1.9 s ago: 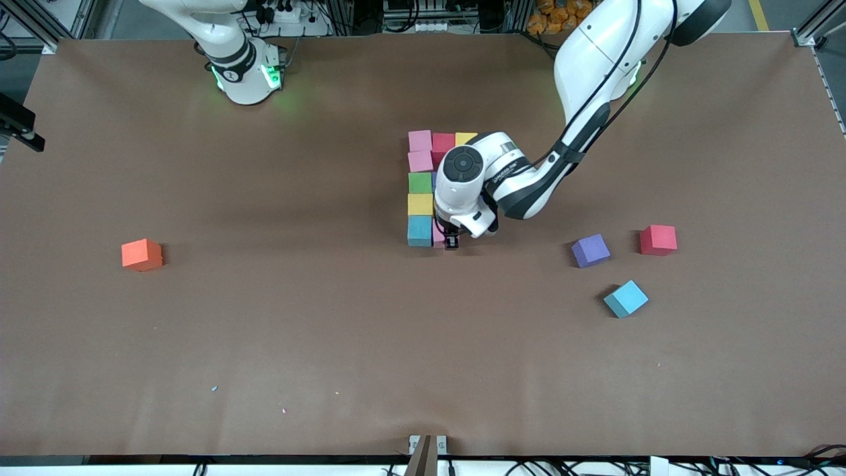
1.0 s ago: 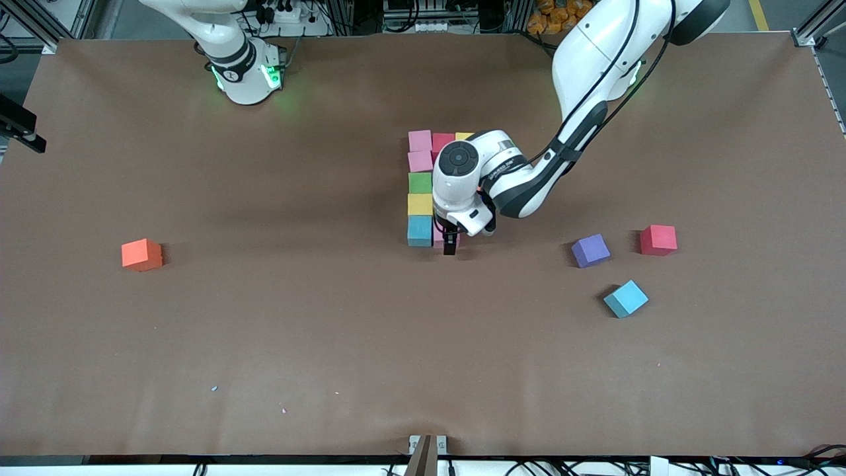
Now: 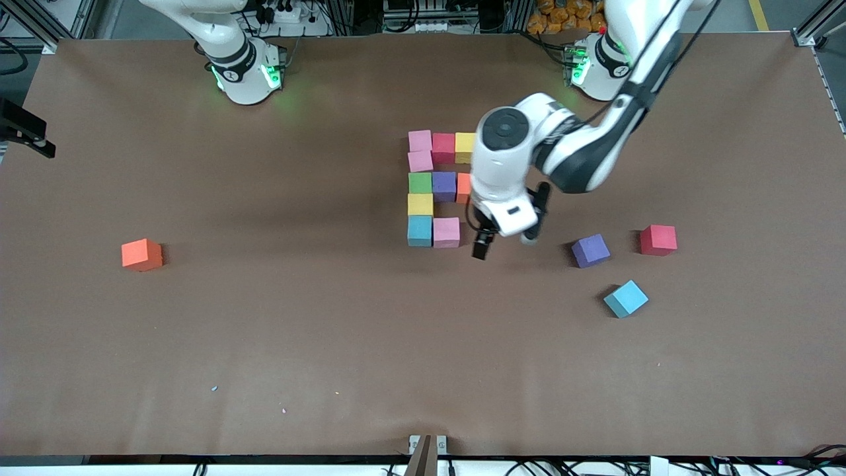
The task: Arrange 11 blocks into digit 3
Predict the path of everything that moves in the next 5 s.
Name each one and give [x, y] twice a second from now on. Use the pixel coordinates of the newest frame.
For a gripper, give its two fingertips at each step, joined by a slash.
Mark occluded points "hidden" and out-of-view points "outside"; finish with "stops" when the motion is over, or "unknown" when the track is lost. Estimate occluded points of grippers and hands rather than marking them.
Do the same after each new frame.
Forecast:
robot's left gripper: [484, 255]/[496, 221] [543, 261]/[567, 230] [611, 270]/[647, 247] [662, 271]/[703, 256] [642, 289]/[679, 275] [624, 303]/[658, 287] [625, 305]/[656, 284] [631, 311]/[659, 288] [622, 309]/[648, 287] [619, 309]/[641, 291] [610, 316]/[625, 299]
robot's right gripper: outside/[53, 153] outside/[52, 149] [1, 158]/[63, 151] [1, 155]/[63, 148] [5, 154]/[67, 147] [1, 143]/[64, 138] stops

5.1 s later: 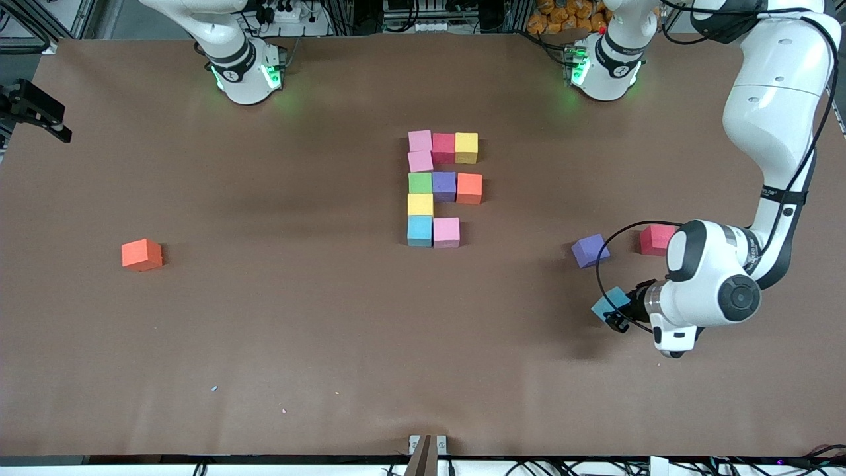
light blue cube: [612, 307] [575, 305] [551, 296] [527, 274] [518, 256] [517, 243] [504, 241] [494, 238] [486, 236] [481, 235] [478, 235]
robot's left gripper: [608, 317]/[622, 300] [571, 317]/[580, 296] [551, 311]/[555, 287] [526, 284]/[527, 260] [520, 269]/[520, 246] [519, 253]/[520, 231] [507, 251]/[506, 230] [496, 247]/[495, 227] [486, 243]/[485, 224] stops

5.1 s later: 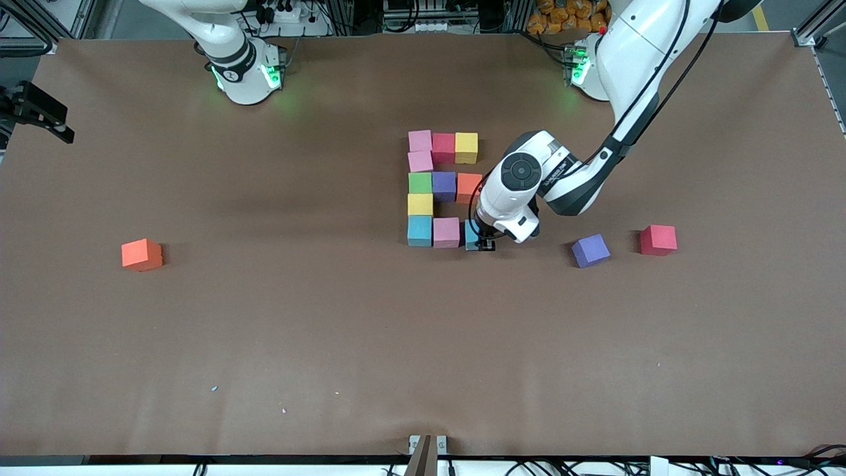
robot's left gripper: [480, 245]/[478, 225] [477, 244]/[475, 225] [475, 243]/[474, 224] [474, 242]/[473, 223] [473, 243]/[473, 223] [476, 253]/[474, 221] [468, 254]/[467, 221] [460, 249]/[460, 215] [470, 253]/[483, 218] [483, 252]/[511, 222] [494, 245]/[532, 225]

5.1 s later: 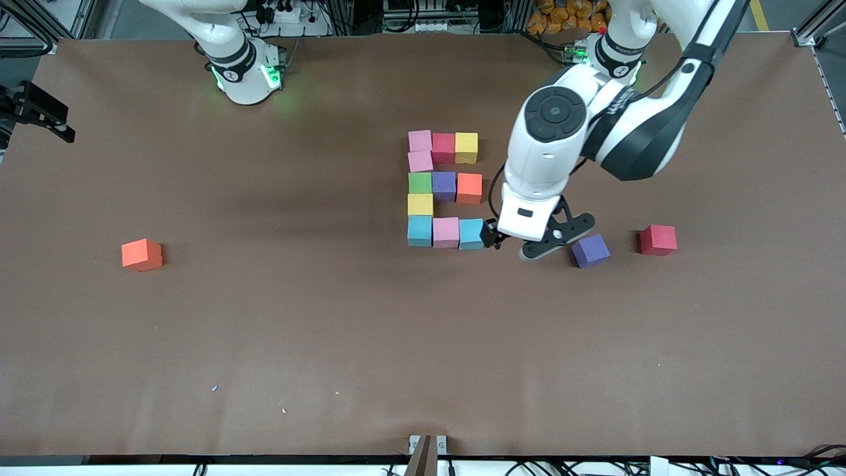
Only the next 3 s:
robot's left gripper: [497, 246]/[536, 226] [549, 241]/[597, 230] [626, 209]/[678, 207] [673, 189]/[727, 187] [690, 190]/[745, 185] [705, 191]/[760, 185] [713, 190]/[768, 184]

